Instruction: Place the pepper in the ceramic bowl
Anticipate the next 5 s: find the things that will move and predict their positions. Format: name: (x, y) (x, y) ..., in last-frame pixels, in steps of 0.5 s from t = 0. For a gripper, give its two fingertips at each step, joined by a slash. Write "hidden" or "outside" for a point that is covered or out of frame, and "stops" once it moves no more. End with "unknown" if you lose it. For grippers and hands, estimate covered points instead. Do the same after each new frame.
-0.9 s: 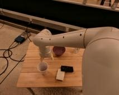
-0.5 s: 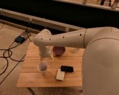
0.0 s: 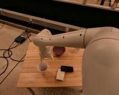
orange pepper: hidden hidden hidden hidden (42, 52) (42, 52) (42, 52) (42, 52) (42, 52) (41, 51) (41, 49)
robot's right gripper: (42, 62)/(53, 61) (42, 62)/(53, 61) (42, 62)/(53, 61) (42, 62)/(53, 61) (40, 61)/(52, 59) (36, 59)/(46, 55) (34, 56)/(43, 52) (36, 54)/(44, 50) (36, 55)/(44, 51) (38, 53)/(42, 51) (39, 49)/(40, 48)

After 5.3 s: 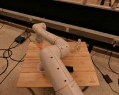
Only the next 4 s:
orange pepper: (41, 48) (46, 45) (52, 45) (58, 47) (60, 48) (60, 48) (59, 50) stops
robot's right gripper: (40, 46)/(41, 46) (45, 44)/(46, 44) (52, 44)/(53, 44) (57, 46)/(58, 46) (57, 48)/(61, 46) (55, 49)/(64, 45) (54, 49)/(64, 45) (54, 49)/(63, 44) (53, 49)/(63, 45)

